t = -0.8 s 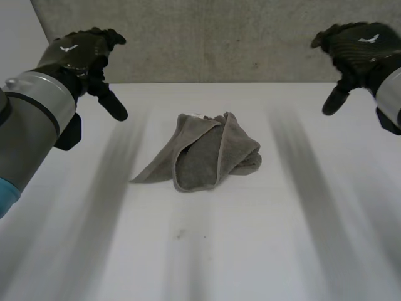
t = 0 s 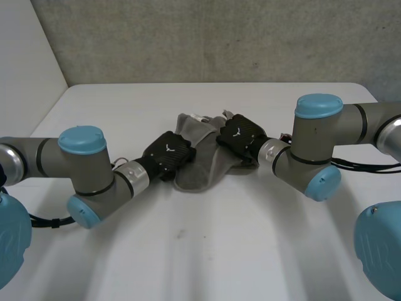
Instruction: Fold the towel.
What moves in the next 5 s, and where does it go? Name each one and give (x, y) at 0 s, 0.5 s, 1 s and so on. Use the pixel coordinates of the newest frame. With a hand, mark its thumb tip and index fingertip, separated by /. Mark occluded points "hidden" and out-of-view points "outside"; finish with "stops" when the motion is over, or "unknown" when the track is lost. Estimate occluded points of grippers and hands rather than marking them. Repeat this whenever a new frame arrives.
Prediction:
gray towel: (204, 154) (213, 53) (238, 196) (238, 215) (204, 16) (214, 155) (221, 187) (222, 188) (222, 183) (219, 194) (206, 175)
left robot hand: (167, 179)/(190, 158) (127, 41)/(138, 24) (157, 160)/(167, 152) (161, 181)/(172, 173) (107, 10)/(115, 1) (125, 190)/(134, 179) (128, 219)/(135, 207) (127, 213)/(134, 201) (121, 173)/(128, 161) (124, 156)/(132, 148) (113, 175)/(120, 165)
right robot hand: (236, 157)/(220, 142) (289, 5)/(273, 0) (282, 146)/(259, 130) (284, 188)/(258, 173) (300, 45)/(282, 24) (285, 206)/(257, 181) (298, 206)/(269, 174) (306, 209)/(283, 190) (320, 176)/(296, 160) (315, 154)/(293, 139) (300, 184)/(279, 165)

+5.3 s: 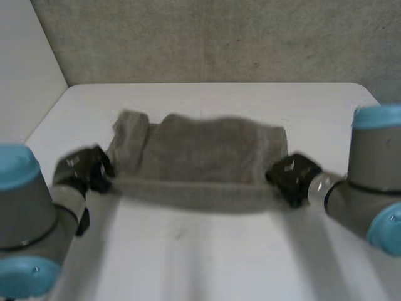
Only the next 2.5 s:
gray towel: (197, 163) (195, 174) (198, 172) (197, 171) (197, 170) (197, 167)
left robot hand: (107, 187)/(113, 175) (113, 204)/(111, 155) (101, 226)/(125, 182) (98, 219)/(115, 199) (88, 212)/(103, 197) (71, 207)/(86, 191)
right robot hand: (291, 202)/(271, 181) (313, 217)/(291, 194) (324, 203)/(310, 186) (322, 207)/(307, 189) (326, 203)/(312, 186) (331, 195)/(317, 178)

